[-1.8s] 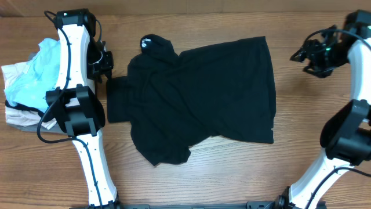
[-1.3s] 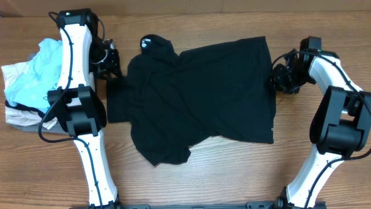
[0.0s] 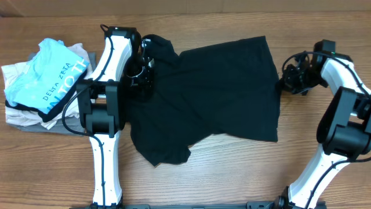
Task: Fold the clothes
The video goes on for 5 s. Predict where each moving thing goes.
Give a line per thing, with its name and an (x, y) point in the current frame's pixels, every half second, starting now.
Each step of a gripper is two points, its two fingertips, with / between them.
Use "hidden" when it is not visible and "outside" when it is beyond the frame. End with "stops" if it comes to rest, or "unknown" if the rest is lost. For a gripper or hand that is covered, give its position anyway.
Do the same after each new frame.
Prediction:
robot's left gripper: (145, 94)/(152, 94) (144, 94)/(154, 93) (139, 88)/(150, 87) (131, 63)/(148, 62) (132, 62)/(148, 61) (138, 63)/(153, 62) (164, 67)/(176, 68) (177, 75)/(188, 79) (189, 105)/(199, 111) (194, 137)/(206, 144) (184, 154)/(184, 154)
robot's right gripper: (277, 85)/(277, 85) (283, 80)/(285, 82) (284, 97)/(289, 103) (274, 118)/(279, 123) (295, 84)/(295, 84) (295, 86)/(305, 96) (285, 90)/(290, 97) (299, 81)/(299, 81) (308, 70)/(308, 70) stops

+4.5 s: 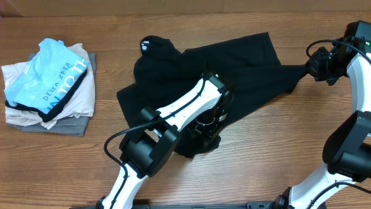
black t-shirt: (201, 89) (201, 89) (201, 84) (201, 88) (201, 88) (201, 88) (201, 88) (198, 89) (194, 85) stops
robot's left gripper: (194, 137)/(206, 144) (184, 154)/(184, 154) (149, 133)/(149, 133) (145, 138)/(149, 138) (144, 137)/(157, 139) (153, 147)/(164, 148) (162, 150)/(162, 150) (134, 130)/(134, 130) (132, 106)/(136, 106) (130, 116)/(147, 115) (131, 117)/(149, 116)
robot's right gripper: (307, 71)/(307, 71) (306, 71)/(307, 71) (302, 80)/(303, 81) (287, 78)/(297, 87) (286, 89)/(295, 98) (273, 100)/(274, 100) (277, 95)/(278, 96) (275, 92)/(275, 92) (267, 74)/(273, 80) (262, 74)/(269, 77) (253, 84)/(258, 86)

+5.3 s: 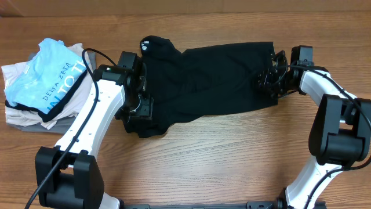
black t-shirt: (194, 85) (195, 86) (197, 87) (197, 87) (197, 87) (198, 88) (201, 91) (209, 96) stops
robot's left gripper: (131, 117)/(149, 116) (131, 117)/(149, 116) (136, 119)/(154, 118) (157, 134)/(175, 136) (159, 130)/(169, 131) (161, 147)/(161, 147) (160, 146)/(160, 146) (170, 150)/(181, 153) (137, 131)/(158, 131) (142, 128)/(143, 128) (103, 113)/(103, 113)
robot's right gripper: (252, 82)/(258, 84) (267, 84)/(267, 84) (290, 102)/(290, 102) (291, 101)/(291, 101) (291, 101)/(291, 101) (291, 101)/(291, 101) (296, 106)/(296, 106) (314, 114)/(314, 114) (309, 107)/(325, 123) (295, 96)/(309, 111) (286, 95)/(299, 109)

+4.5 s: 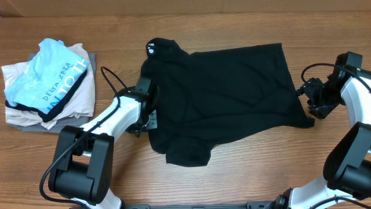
black t-shirt: (212, 98) (212, 98) (212, 98) (207, 98) (187, 99) stops
robot's left gripper: (142, 128)/(143, 128) (103, 113)/(103, 113) (125, 107)/(139, 101) (134, 119)/(134, 118) (99, 96)/(111, 90) (114, 99)/(122, 95) (143, 106)/(149, 105) (137, 102)/(146, 102) stops
robot's right gripper: (295, 96)/(309, 111) (286, 95)/(299, 109) (285, 95)/(298, 109) (284, 95)/(297, 108) (280, 85)/(291, 95) (262, 87)/(271, 92) (267, 109)/(274, 115) (266, 117)/(275, 126) (262, 123)/(268, 129) (263, 128)/(268, 133) (274, 127)/(274, 127)

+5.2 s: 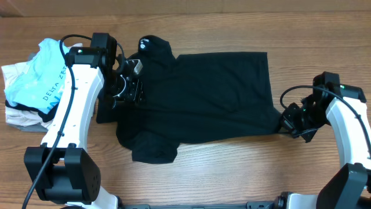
black t-shirt: (190, 99) (192, 102) (192, 102) (192, 102) (191, 103) (190, 107) (188, 109) (189, 109) (190, 110) (190, 110) (199, 110)
robot's left gripper: (134, 102)/(145, 102) (133, 102)/(146, 101) (136, 117)/(146, 116) (136, 148)/(148, 144) (137, 161)/(137, 161) (133, 174)/(133, 173) (126, 176)/(128, 175) (126, 176)/(128, 175) (124, 176)/(129, 174) (119, 123)/(135, 118) (125, 110)/(137, 107)
robot's right gripper: (278, 132)/(278, 132) (276, 146)/(280, 150) (272, 112)/(279, 120) (269, 109)/(277, 117) (269, 108)/(277, 116) (271, 97)/(280, 105) (258, 96)/(265, 102) (273, 84)/(273, 84) (274, 78)/(286, 88) (269, 106)/(276, 113) (281, 114)/(281, 114)

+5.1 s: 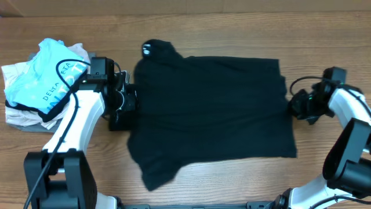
robot's left gripper: (127, 108)/(139, 105) (139, 86)/(150, 84) (144, 97)/(147, 97) (139, 99)/(141, 98) stops
robot's right gripper: (288, 111)/(288, 112) (295, 82)/(301, 90) (279, 60)/(285, 64) (271, 62)/(277, 67) (266, 62)/(271, 66) (268, 53)/(268, 53) (267, 56)/(273, 62) (259, 61)/(262, 63) (265, 54)/(266, 54) (273, 37)/(274, 37) (276, 47)/(287, 55)

